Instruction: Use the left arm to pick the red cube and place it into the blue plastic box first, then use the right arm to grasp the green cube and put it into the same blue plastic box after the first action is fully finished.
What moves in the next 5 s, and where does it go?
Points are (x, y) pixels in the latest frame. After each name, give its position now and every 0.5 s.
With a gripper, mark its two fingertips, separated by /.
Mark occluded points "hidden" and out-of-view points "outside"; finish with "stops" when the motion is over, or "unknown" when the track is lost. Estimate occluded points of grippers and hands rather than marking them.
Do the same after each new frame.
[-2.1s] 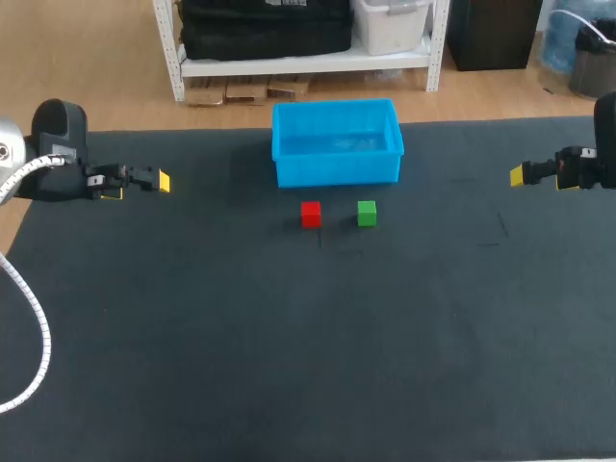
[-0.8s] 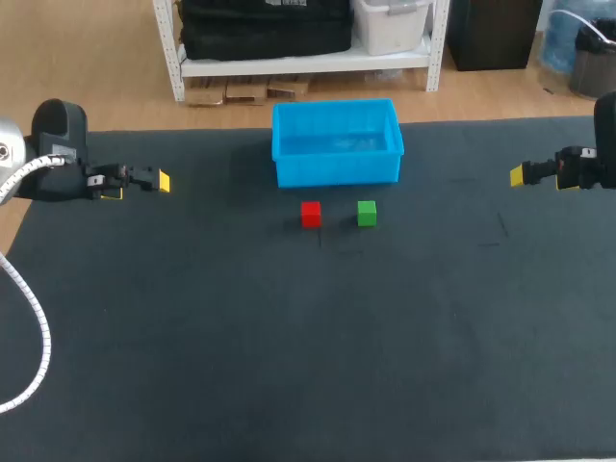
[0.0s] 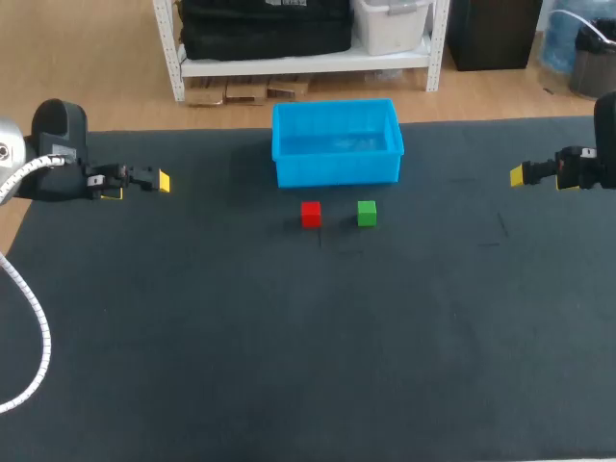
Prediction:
robot's left gripper: (120, 193)/(164, 187) (128, 191)/(171, 188) (155, 176)/(201, 173) (191, 179)/(241, 173) (199, 177)/(248, 170) (198, 178)/(247, 172) (226, 185)/(278, 177) (255, 193)/(308, 188) (257, 191)/(310, 185) (257, 191)/(310, 185) (267, 187)/(321, 186)

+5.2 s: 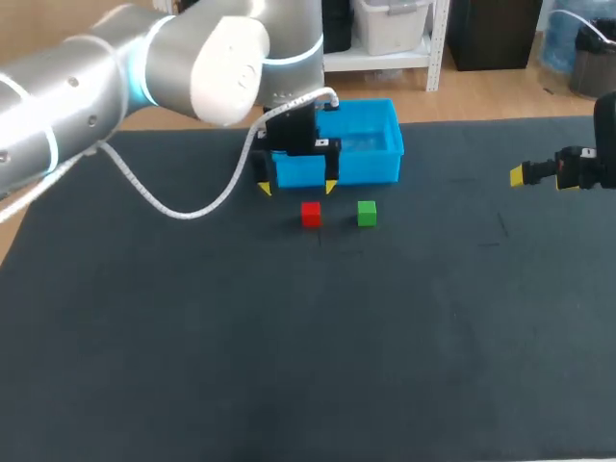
red cube: (311, 215) (311, 215) (311, 215) (311, 215) (310, 214) (309, 210) (312, 184) (303, 150) (293, 139) (287, 137) (289, 127)
robot's left gripper: (269, 190)/(322, 190) (275, 202)/(326, 201) (275, 215)/(325, 212) (276, 218)/(326, 215) (286, 219)/(319, 217) (298, 216)/(315, 216) (302, 189)/(319, 189) (290, 153)/(308, 154) (287, 138)/(305, 140) (280, 137)/(297, 139) (282, 128)/(299, 129)

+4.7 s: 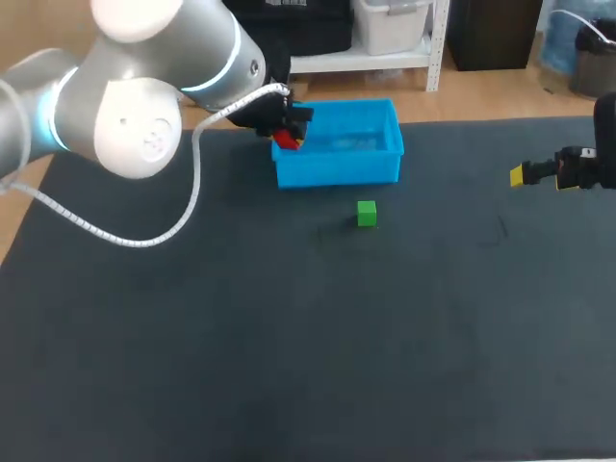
red cube: (286, 137) (291, 121) (304, 116) (310, 125) (315, 137) (322, 146) stops
robot's left gripper: (280, 138)/(297, 139) (285, 122)/(301, 124) (299, 117)/(314, 118) (306, 128)/(321, 129) (306, 137)/(321, 138) (300, 137)/(332, 138) (299, 121)/(343, 125) (283, 117)/(329, 120) (261, 146)/(309, 151) (241, 180)/(287, 186) (242, 184)/(286, 191)

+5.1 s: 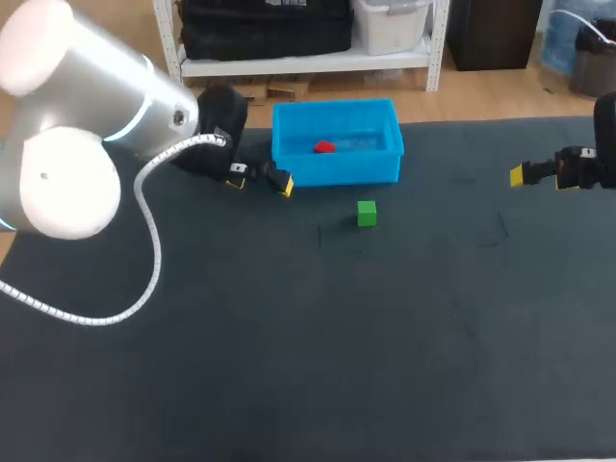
robot's right gripper: (513, 182)/(556, 185) (507, 181)/(551, 179) (447, 191)/(495, 184) (419, 192)/(471, 184) (411, 199)/(465, 192) (376, 197)/(429, 193) (352, 206)/(403, 202) (345, 205)/(395, 201) (346, 211)/(395, 207) (347, 215)/(394, 211) (359, 218)/(382, 216)

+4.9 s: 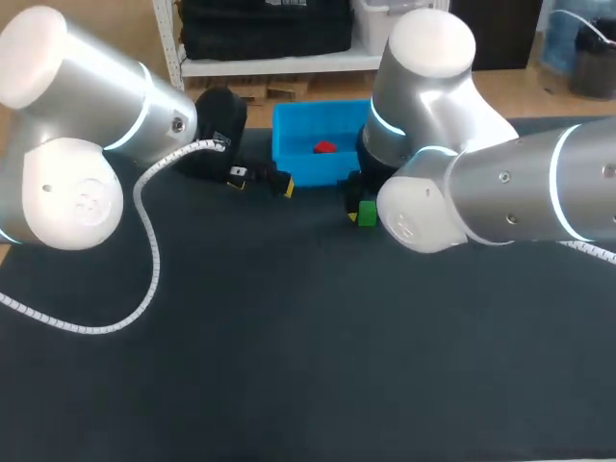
green cube: (368, 214) (372, 211) (372, 180) (388, 142) (397, 138) (399, 137) (382, 126) (365, 118) (362, 123) (359, 128) (360, 132)
robot's right gripper: (355, 218)/(387, 215) (362, 216)/(378, 215) (361, 185)/(378, 185) (373, 146)/(391, 146) (389, 142)/(407, 143) (386, 140)/(403, 139) (370, 129)/(387, 128) (356, 121)/(371, 119) (342, 119)/(357, 118) (345, 127)/(359, 127) (353, 136)/(368, 136)

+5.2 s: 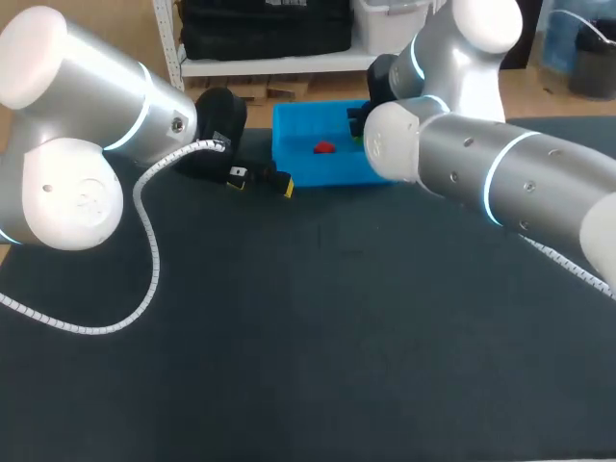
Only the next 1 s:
green cube: (362, 134) (365, 139) (369, 147)
robot's right gripper: (354, 139)/(368, 138) (349, 137)/(375, 137) (339, 122)/(380, 121)

